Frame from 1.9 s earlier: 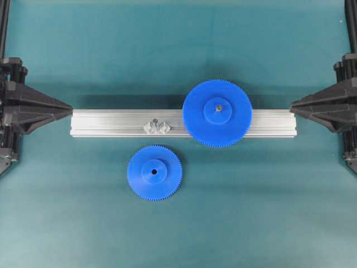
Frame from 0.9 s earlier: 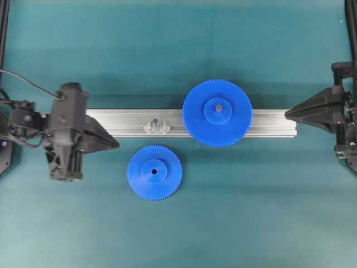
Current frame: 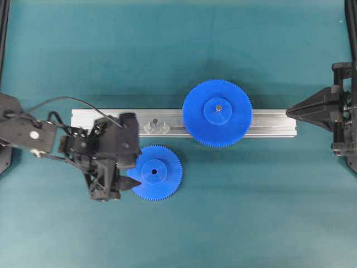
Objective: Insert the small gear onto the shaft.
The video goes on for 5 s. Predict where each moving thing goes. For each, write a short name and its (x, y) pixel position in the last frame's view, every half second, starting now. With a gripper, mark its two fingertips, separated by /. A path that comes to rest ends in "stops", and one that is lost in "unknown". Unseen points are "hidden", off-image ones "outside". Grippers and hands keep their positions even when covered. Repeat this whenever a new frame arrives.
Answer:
small blue gear: (155, 173) (155, 173) (155, 173) (155, 173) (155, 173) (155, 173) (155, 173) (155, 172) (157, 172) (159, 172) (160, 160)
robot's left gripper: (144, 151)/(142, 187) (158, 156)/(158, 192) (159, 152)/(159, 187) (159, 152)/(159, 186) (159, 154)/(159, 189) (159, 155)/(158, 189) (158, 156)/(157, 191) (158, 158)/(157, 192) (160, 162)/(159, 189) (164, 159)/(163, 188) (173, 143)/(171, 174)
robot's right gripper: (287, 115)/(287, 111) (290, 114)/(290, 110) (296, 114)/(296, 110) (296, 114)/(296, 111) (296, 113)/(296, 110) (296, 113)/(296, 109) (296, 113)/(296, 109) (296, 113)/(297, 109) stops

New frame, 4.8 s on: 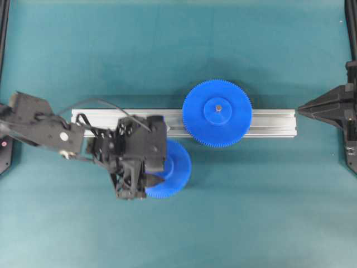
small blue gear: (162, 169) (158, 147) (154, 124) (153, 117) (156, 120) stops
robot's left gripper: (167, 153)/(166, 183) (166, 126)/(163, 158) (162, 104)/(161, 137) (160, 101)/(160, 133) (162, 109)/(163, 138) (161, 111)/(161, 140) (149, 112)/(149, 141) (152, 111)/(152, 142) (150, 109)/(150, 144) (146, 109)/(146, 144) (154, 109)/(154, 143)

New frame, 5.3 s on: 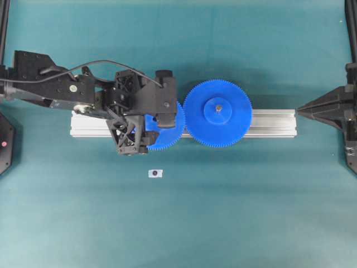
robot's left gripper: (153, 109)/(153, 144) (150, 113)/(151, 147) (151, 111)/(152, 146) (155, 107)/(157, 142) (156, 106)/(158, 141) (146, 99)/(148, 136) (121, 94)/(123, 133) (105, 96)/(106, 136) (85, 93)/(84, 134) (76, 93)/(75, 134) (74, 95)/(72, 136)

